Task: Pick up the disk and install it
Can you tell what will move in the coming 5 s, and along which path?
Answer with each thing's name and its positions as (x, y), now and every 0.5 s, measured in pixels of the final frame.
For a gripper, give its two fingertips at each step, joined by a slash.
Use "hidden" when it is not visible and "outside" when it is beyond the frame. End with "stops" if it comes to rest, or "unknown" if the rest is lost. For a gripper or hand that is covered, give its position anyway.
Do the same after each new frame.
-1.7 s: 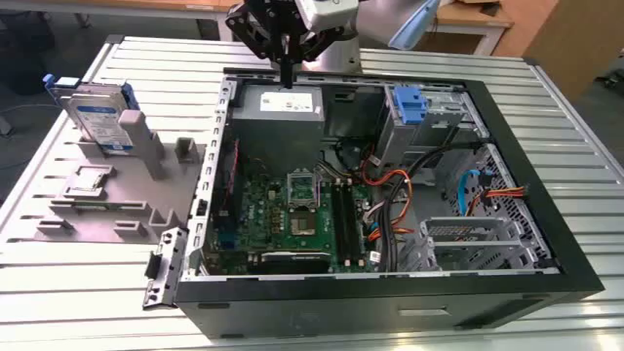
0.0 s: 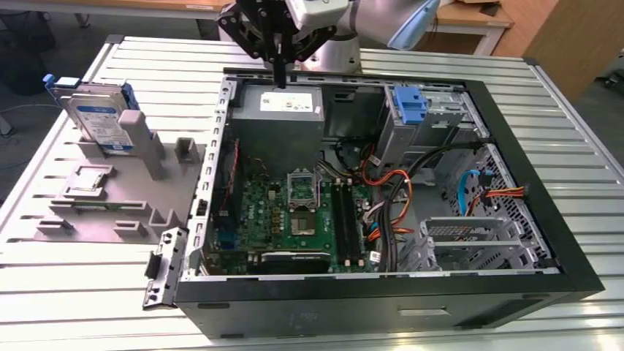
gripper: (280, 87)/(280, 87) (277, 87)/(277, 87) (275, 87)/(275, 87) (274, 87)/(273, 87) (272, 87)/(272, 87) (271, 87)/(270, 87) (269, 87)/(269, 87) (267, 87)/(267, 87) stops

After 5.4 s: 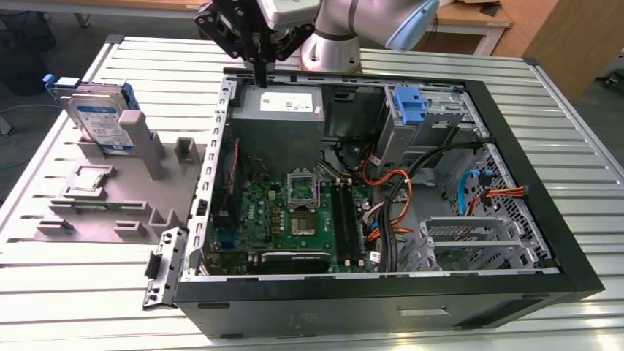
gripper: (262, 87)/(262, 87) (261, 87)/(260, 87) (260, 87)/(259, 87) (258, 87)/(258, 87) (257, 87)/(257, 87) (256, 87)/(256, 87) (254, 87)/(254, 87) (253, 87)/(252, 87) (250, 87)/(250, 87) (245, 87)/(245, 87) (237, 86)/(237, 86)

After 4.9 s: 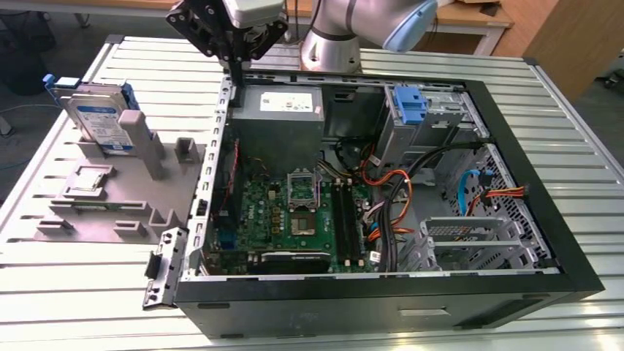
gripper: (238, 86)/(238, 86) (232, 85)/(232, 85) (226, 85)/(226, 85) (224, 85)/(224, 85) (224, 85)/(224, 85) (224, 85)/(223, 85) (221, 85)/(221, 85) (217, 85)/(217, 85) (213, 84)/(213, 84) (209, 84)/(209, 84) (206, 84)/(206, 84)

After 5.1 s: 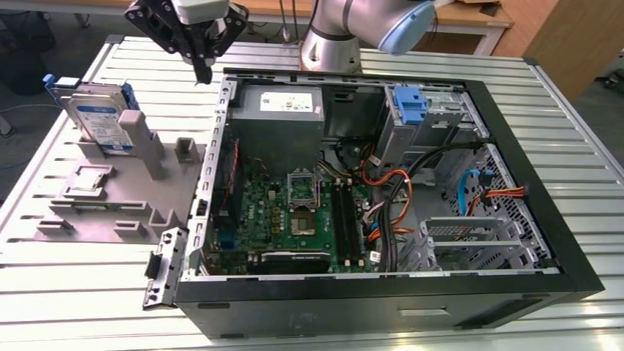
gripper: (205, 84)/(205, 84) (203, 84)/(203, 84) (202, 84)/(202, 84) (201, 84)/(200, 84) (199, 84)/(199, 84) (197, 84)/(196, 84) (194, 84)/(194, 84) (192, 84)/(192, 84) (190, 84)/(190, 84) stops

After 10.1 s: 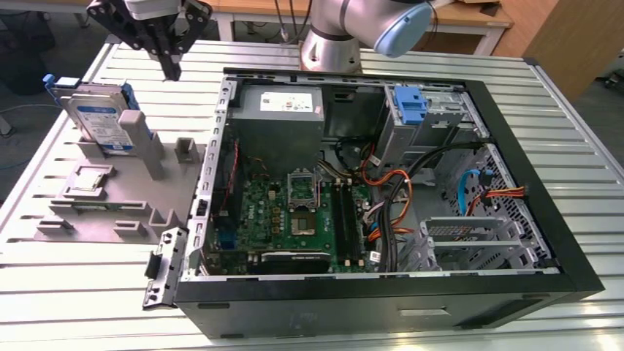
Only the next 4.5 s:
gripper: (174, 81)/(174, 81) (172, 81)/(172, 81) (170, 81)/(170, 81) (167, 80)/(167, 80) (164, 80)/(164, 80) stops

